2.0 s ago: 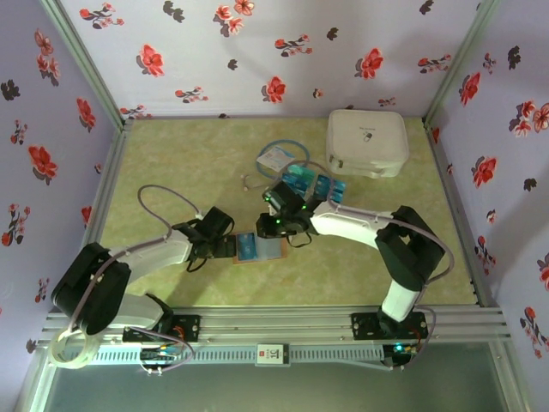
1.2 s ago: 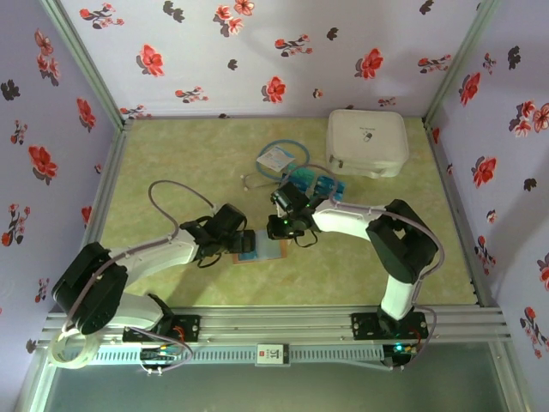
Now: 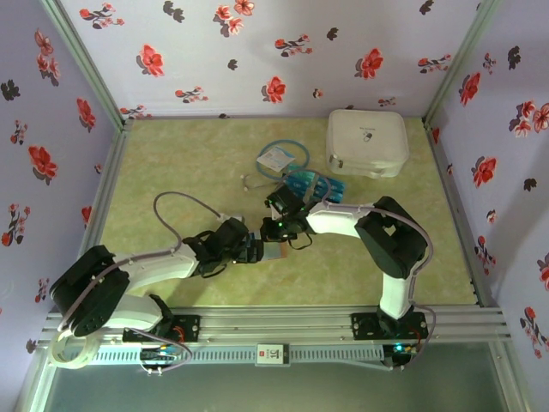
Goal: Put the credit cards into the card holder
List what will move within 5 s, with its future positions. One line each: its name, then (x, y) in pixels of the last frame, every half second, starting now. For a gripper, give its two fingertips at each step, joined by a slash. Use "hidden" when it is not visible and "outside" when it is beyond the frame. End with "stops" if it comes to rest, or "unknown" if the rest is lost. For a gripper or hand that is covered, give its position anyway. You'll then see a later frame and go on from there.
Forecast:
robot's right gripper: (264, 238)/(266, 238) (262, 236)/(264, 236) (262, 233)/(265, 233) (269, 230)/(269, 230) (264, 235)/(265, 235) (263, 235)/(264, 235) (262, 223)/(271, 224) (267, 232)/(276, 233) stops

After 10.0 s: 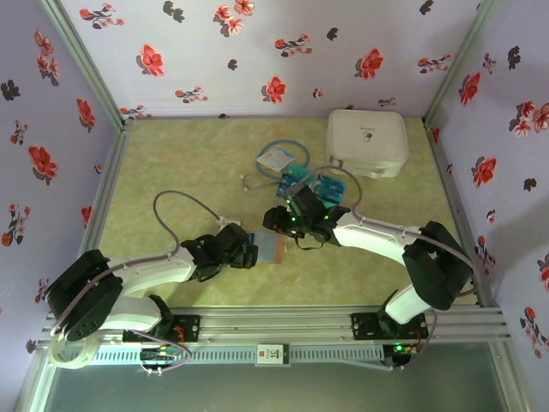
robot's left gripper: (222, 246)/(251, 250) (223, 244)/(252, 250) (223, 246)/(251, 253) (220, 248)/(248, 253) (220, 248)/(248, 253) (219, 244)/(248, 249) (205, 237)/(235, 238) (205, 240)/(235, 241) (215, 236)/(244, 238) (229, 236)/(258, 236) (233, 241)/(261, 239)
robot's right gripper: (266, 222)/(276, 225) (269, 232)/(279, 236) (266, 233)/(276, 237) (265, 237)/(276, 241) (259, 235)/(270, 239) (252, 232)/(261, 236) (261, 226)/(271, 230) (278, 243)/(286, 244) (295, 227)/(304, 229) (292, 221)/(293, 221) (279, 230)/(280, 230)

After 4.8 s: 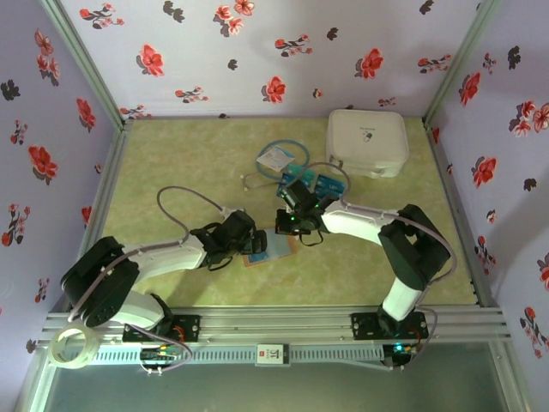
robot's left gripper: (232, 240)/(261, 238) (236, 239)/(264, 237) (237, 240)/(265, 238) (237, 242)/(265, 242) (237, 245)/(264, 247) (240, 245)/(268, 250) (240, 244)/(267, 250) (240, 244)/(267, 250) (240, 244)/(268, 250) (226, 232)/(256, 237) (205, 234)/(235, 234)
robot's right gripper: (280, 227)/(280, 227) (278, 232)/(279, 232) (273, 234)/(273, 234) (271, 234)/(271, 234) (271, 234)/(271, 234) (270, 234)/(271, 234) (268, 231)/(275, 232) (271, 223)/(280, 226) (268, 229)/(276, 231) (252, 231)/(260, 232) (238, 240)/(246, 241)

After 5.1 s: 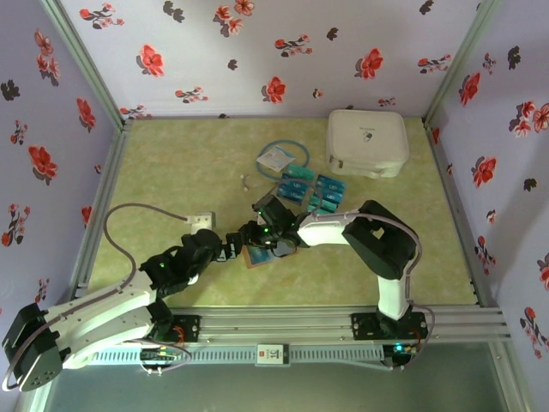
robot's left gripper: (205, 234)/(235, 233) (214, 237)/(244, 237) (240, 231)/(270, 234) (244, 236)/(273, 240) (243, 239)/(270, 244) (242, 239)/(269, 243) (242, 239)/(269, 243) (240, 241)/(266, 245) (240, 241)/(266, 245) (235, 240)/(264, 245) (213, 227)/(244, 227)
robot's right gripper: (239, 240)/(247, 242) (271, 218)/(281, 221) (277, 224)/(286, 226) (277, 223)/(286, 226) (274, 225)/(283, 228) (273, 227)/(282, 230) (271, 230)/(280, 233) (271, 229)/(280, 232) (267, 234)/(275, 236) (263, 235)/(271, 237) (248, 242)/(257, 244)

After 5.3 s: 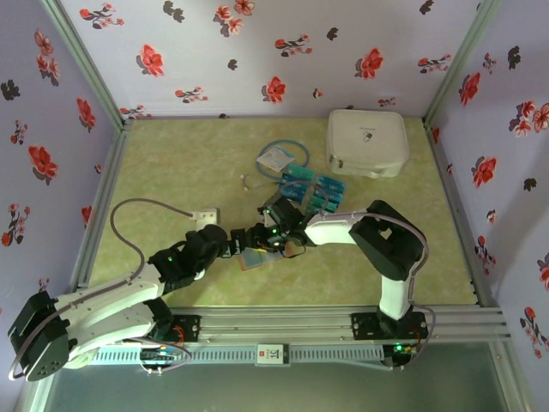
robot's left gripper: (208, 231)/(239, 230) (208, 235)/(238, 233) (216, 236)/(246, 235) (221, 235)/(251, 235) (221, 229)/(250, 228) (222, 235)/(251, 233) stops
robot's right gripper: (245, 245)/(254, 247) (264, 223)/(274, 225) (292, 226)/(297, 227) (306, 236)/(309, 236) (313, 196)/(328, 194) (316, 208)/(327, 204) (316, 211)/(327, 206) (315, 214)/(324, 209) (316, 214)/(321, 210) (318, 209)/(318, 209) (313, 200)/(313, 200)

